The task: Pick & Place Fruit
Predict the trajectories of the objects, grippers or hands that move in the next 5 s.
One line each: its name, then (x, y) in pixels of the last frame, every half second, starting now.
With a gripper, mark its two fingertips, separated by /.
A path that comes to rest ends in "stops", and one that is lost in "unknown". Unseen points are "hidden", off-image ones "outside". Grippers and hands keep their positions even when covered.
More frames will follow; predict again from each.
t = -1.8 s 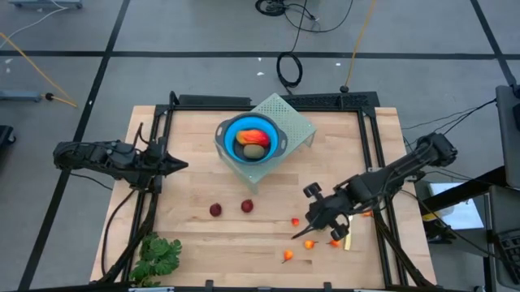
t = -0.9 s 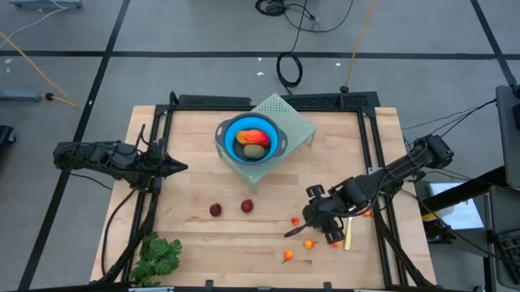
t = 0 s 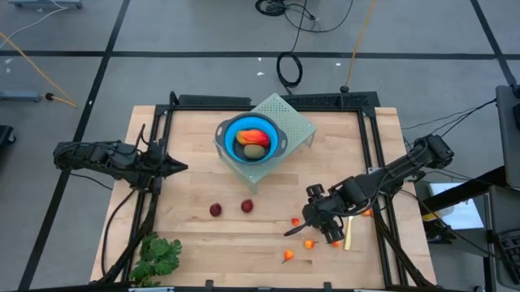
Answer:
robot's left gripper: (189, 167)/(189, 168) (189, 168)/(189, 168) (189, 168)/(189, 168) (189, 170)/(189, 170) (192, 174)/(192, 174) stops
robot's right gripper: (316, 227)/(311, 214) (316, 228)/(311, 213) (315, 230)/(311, 208) (311, 232)/(306, 210) (317, 230)/(310, 210) (330, 235)/(320, 216) (330, 231)/(320, 213) (327, 233)/(318, 215) (329, 231)/(320, 214) (325, 229)/(318, 215) (321, 225)/(318, 213)

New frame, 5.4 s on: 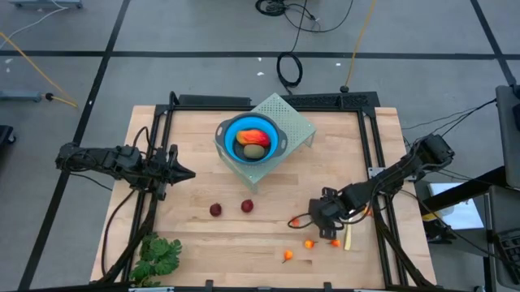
brown kiwi: hidden (309, 216) (299, 215) (292, 214) (289, 213) (288, 209) (284, 197) (281, 185) (277, 168) (277, 147) (271, 140)
robot's right gripper: (318, 224)/(319, 213) (306, 222)/(310, 213) (294, 219)/(296, 212) (290, 218)/(291, 213) (289, 216)/(287, 211) (287, 214)/(287, 206) (283, 204)/(282, 191) (278, 191)/(278, 177) (274, 174)/(276, 160) (274, 150)/(277, 136) (274, 141)/(276, 127)

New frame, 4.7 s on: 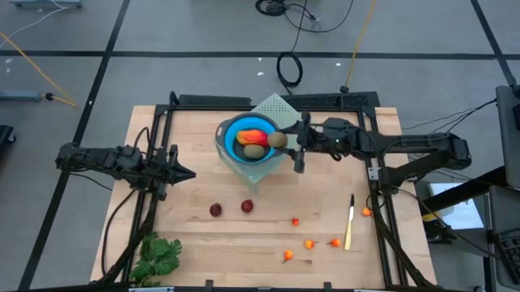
brown kiwi: (277, 140) (267, 140) (257, 138) (259, 142) (260, 143) (260, 143) (263, 145) stops
robot's right gripper: (274, 145)/(277, 132) (268, 145)/(269, 131) (255, 145)/(256, 131) (257, 148)/(259, 135) (258, 149)/(259, 136) (258, 150)/(260, 135) (258, 152)/(259, 136) (256, 151)/(258, 132) (259, 140)/(262, 121) (269, 135)/(272, 122) (277, 138)/(277, 135)

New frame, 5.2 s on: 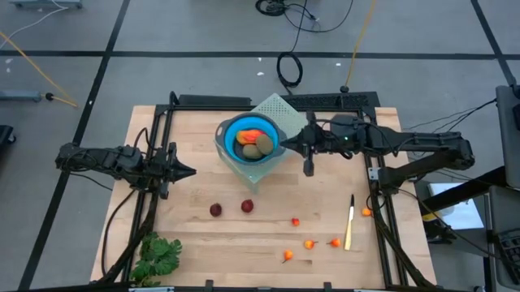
robot's right gripper: (281, 143)/(281, 142) (297, 152)/(297, 152) (303, 171)/(303, 171) (310, 179)/(310, 179) (317, 178)/(317, 178) (323, 179)/(323, 179) (329, 182)/(329, 182) (331, 188)/(331, 188) stops

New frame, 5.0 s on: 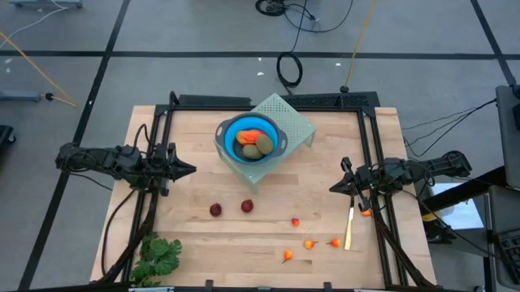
robot's left gripper: (197, 169)/(197, 170) (205, 179)/(205, 180) (214, 187)/(214, 187) (217, 203)/(217, 203) (216, 216)/(216, 216) (211, 214)/(211, 214) (212, 207)/(212, 207) (212, 205)/(212, 205) (211, 205)/(212, 205) (209, 204)/(215, 206) (207, 203)/(216, 206)

